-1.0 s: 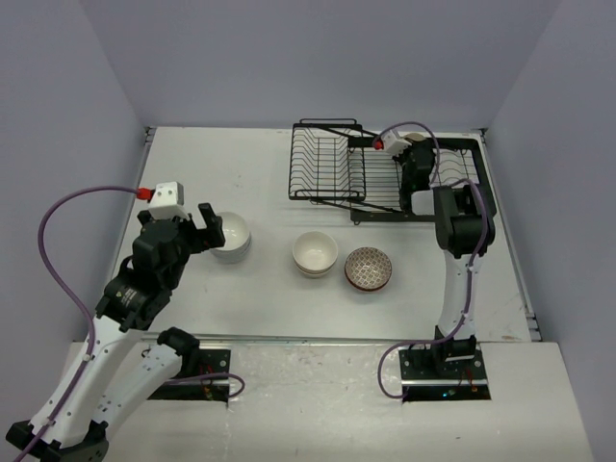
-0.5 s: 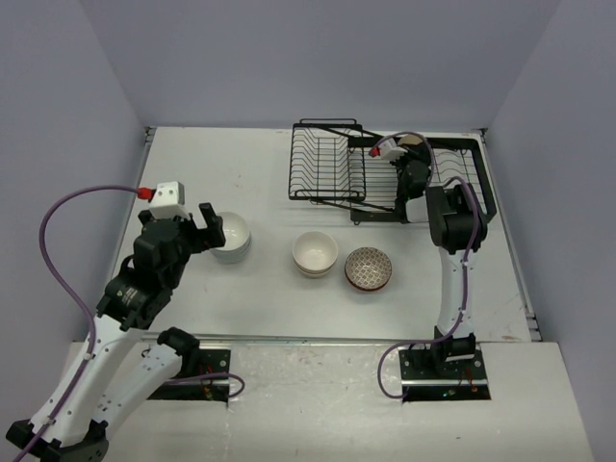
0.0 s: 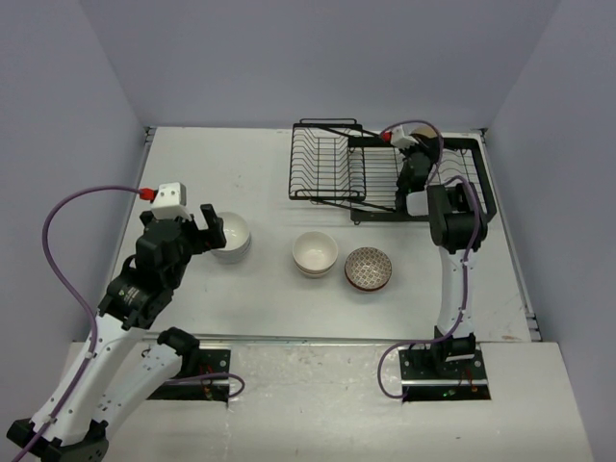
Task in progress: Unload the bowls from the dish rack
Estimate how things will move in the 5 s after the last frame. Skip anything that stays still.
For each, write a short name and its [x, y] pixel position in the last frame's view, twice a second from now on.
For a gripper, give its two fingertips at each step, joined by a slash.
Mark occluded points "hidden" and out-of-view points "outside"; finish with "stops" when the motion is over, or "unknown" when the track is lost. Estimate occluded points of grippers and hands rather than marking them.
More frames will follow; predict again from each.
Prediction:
black bowl with tan exterior: [424, 142] [437, 125] [406, 135] [390, 182] [375, 218] [358, 224] [323, 236] [308, 239] [311, 246] [314, 250] [316, 251]
robot's left gripper: [182, 223]/[221, 219] [184, 223]/[222, 220] [219, 204]/[252, 203] [325, 200]/[360, 210] [349, 213]/[358, 216] [346, 215]/[346, 215] [294, 234]/[294, 235] [292, 237]/[292, 237] [292, 244]/[293, 244] [293, 243]/[298, 244] [296, 245]/[302, 246]
robot's right gripper: [439, 137]/[440, 137] [450, 125]/[451, 125] [425, 140]/[426, 140] [404, 209]/[405, 209] [396, 220]/[397, 220] [382, 213]/[405, 215] [393, 212]/[422, 214] [393, 215]/[423, 218] [391, 218]/[421, 219] stops

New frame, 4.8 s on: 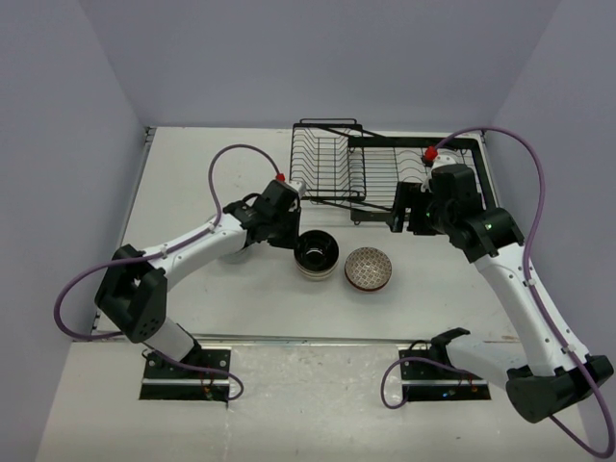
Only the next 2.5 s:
robot's left gripper: [297, 245]/[299, 245] [286, 240]/[304, 243] [231, 200]/[269, 199] [141, 216]/[183, 201] [126, 243]/[166, 228] [133, 240]/[173, 225]
robot's right gripper: [389, 220]/[418, 220] [389, 219]/[418, 220] [406, 211]/[444, 214] [440, 237]/[481, 240] [442, 246]/[483, 248] [441, 241]/[482, 244]

